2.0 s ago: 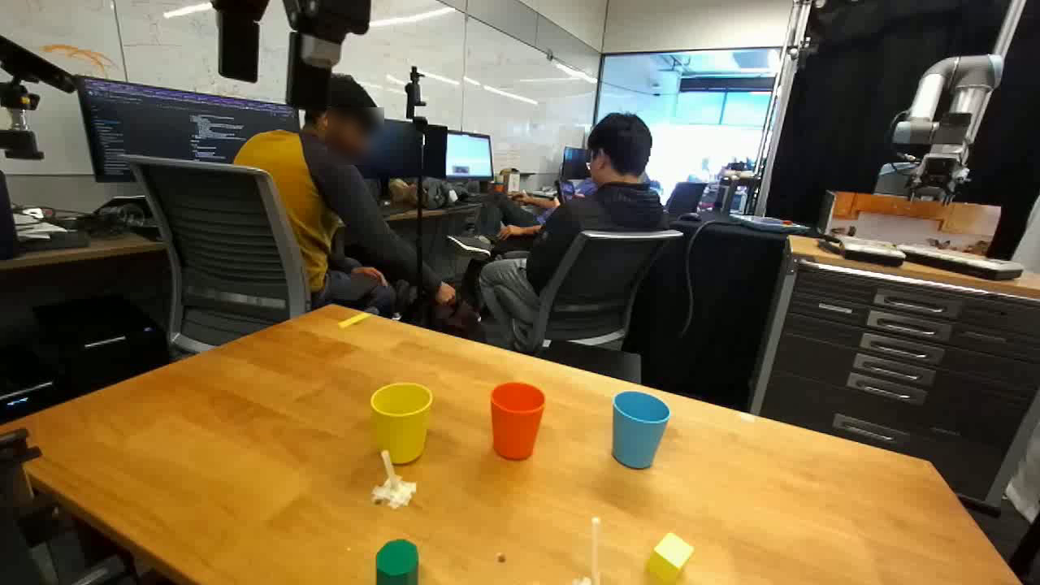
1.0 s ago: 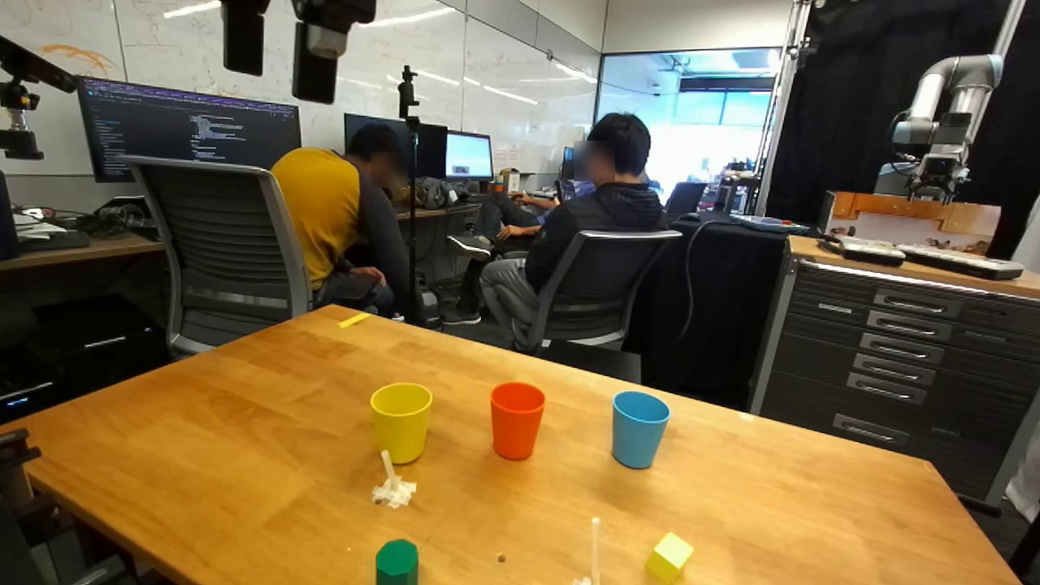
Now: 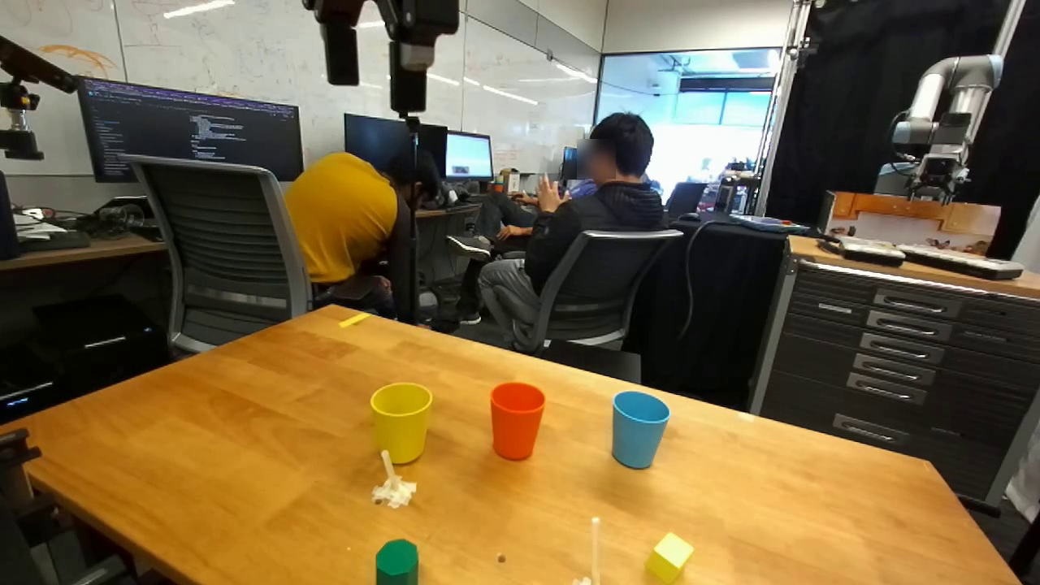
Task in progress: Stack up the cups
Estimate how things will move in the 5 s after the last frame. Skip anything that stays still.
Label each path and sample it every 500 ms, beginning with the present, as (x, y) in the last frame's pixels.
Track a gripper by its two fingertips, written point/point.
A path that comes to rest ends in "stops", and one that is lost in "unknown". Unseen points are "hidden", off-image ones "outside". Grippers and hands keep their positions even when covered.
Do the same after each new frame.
gripper: (412, 110)/(349, 87) (491, 162)/(429, 139) (521, 202)/(464, 181) (513, 265)/(458, 239) (498, 328)/(445, 300) (475, 355)/(423, 327) (468, 380)/(416, 352) (465, 411)/(409, 385) (457, 429)/(399, 406) (450, 434)/(395, 413) (438, 430)/(410, 419)

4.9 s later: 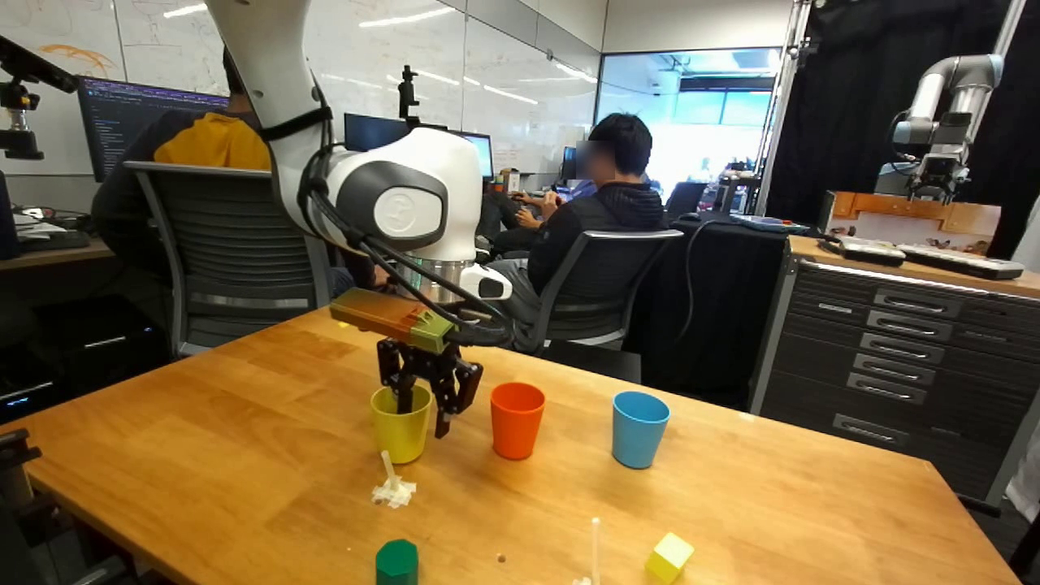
yellow cup: (401, 422) (400, 422) (409, 406) (449, 344) (512, 304) (533, 298) (535, 314) (531, 332) (518, 340) (517, 351) (523, 364)
gripper: (443, 434)/(405, 419) (426, 421)/(421, 419) (430, 413)/(427, 412) (467, 353)/(465, 351) (541, 309)/(538, 306) (559, 307)/(556, 305) (553, 317)/(551, 315) (554, 348)/(552, 346) (536, 345)/(534, 343) (539, 360)/(537, 357) (544, 377)/(542, 375)

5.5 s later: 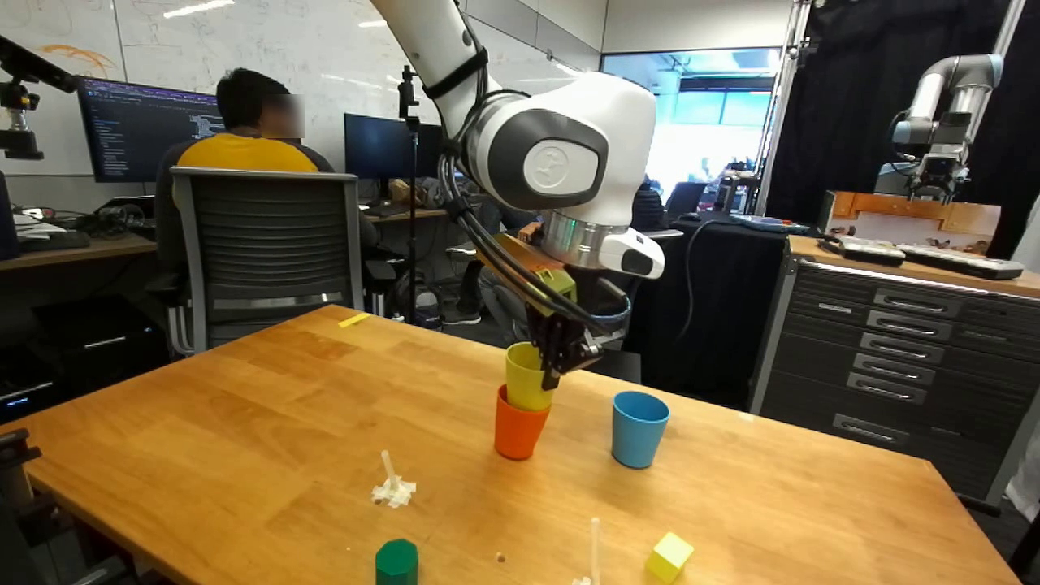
yellow cup: (530, 379) (527, 379) (524, 379) (514, 380) (522, 385) (523, 395) (520, 405) stops
gripper: (549, 388)/(547, 386) (554, 393)/(551, 391) (546, 384)/(543, 382) (530, 384)/(527, 383) (540, 388)/(537, 386) (559, 397)/(542, 384) (569, 389)/(531, 361) (594, 359)/(548, 327) (672, 316)/(625, 278) (703, 339)/(658, 294) (694, 368)/(655, 320)

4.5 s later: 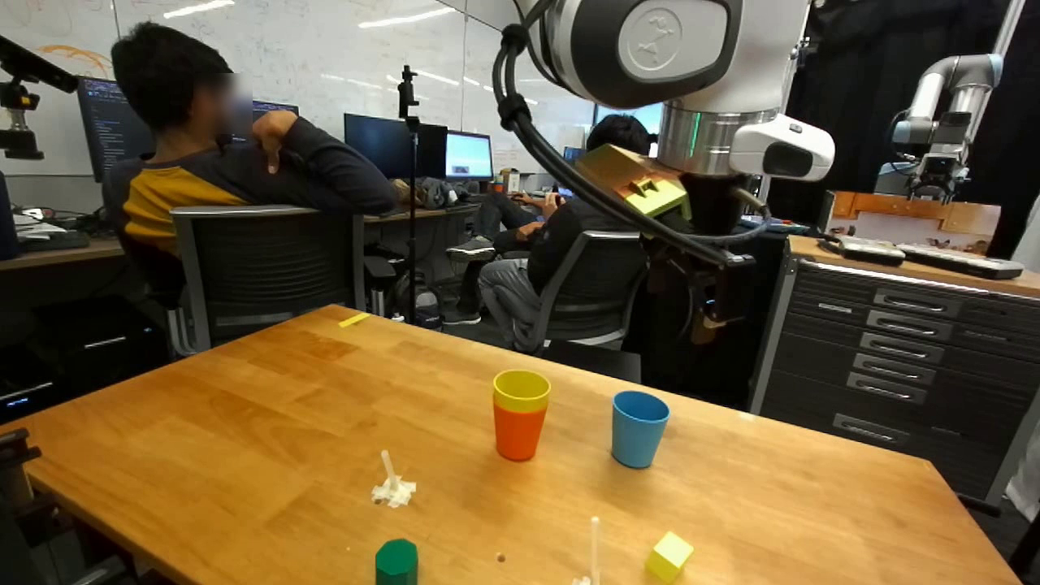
gripper: (703, 341)/(658, 295) (694, 370)/(655, 322) (687, 398)/(651, 349) (675, 421)/(640, 373) (676, 441)/(641, 393) (673, 450)/(638, 404) (671, 458)/(637, 413) (658, 454)/(636, 423) (648, 434)/(646, 430) (649, 429)/(647, 426) (647, 424)/(645, 421)

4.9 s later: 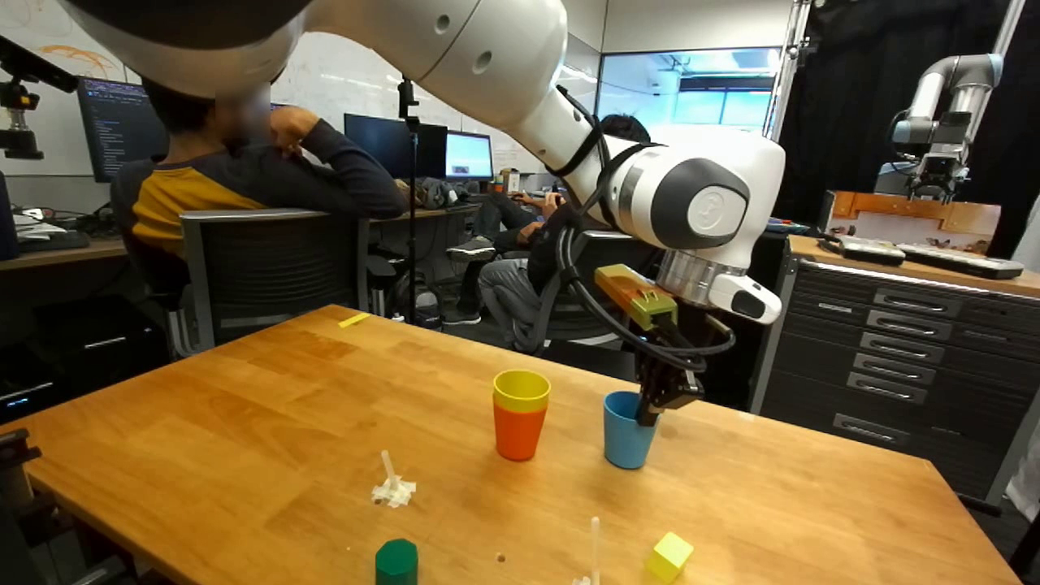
blue cup: (629, 429) (625, 382) (617, 337) (569, 322) (514, 346) (494, 357) (505, 335) (518, 319) (527, 329) (528, 348) (528, 370)
gripper: (647, 427)/(645, 425) (653, 393)/(652, 392) (643, 329)/(641, 327) (601, 308)/(598, 306) (537, 343)/(534, 341) (513, 357)/(511, 355) (523, 325)/(521, 323) (544, 314)/(542, 312) (550, 325)/(548, 323) (550, 345)/(548, 343) (548, 367)/(545, 365)

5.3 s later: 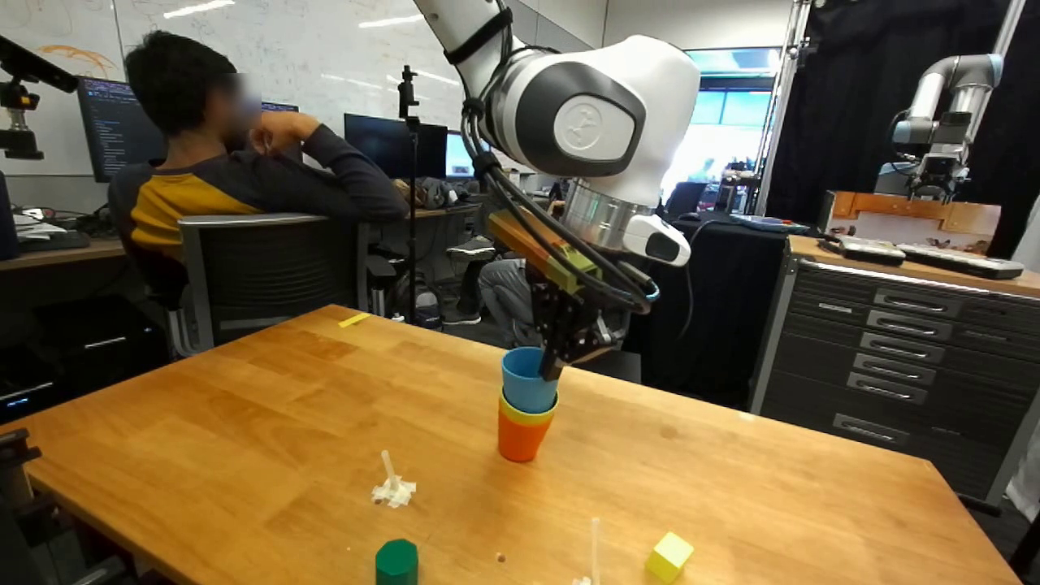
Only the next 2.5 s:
gripper: (551, 381)/(547, 376) (572, 392)/(543, 364) (593, 359)/(548, 321) (592, 330)/(541, 295) (536, 343)/(470, 304) (527, 358)/(454, 318)

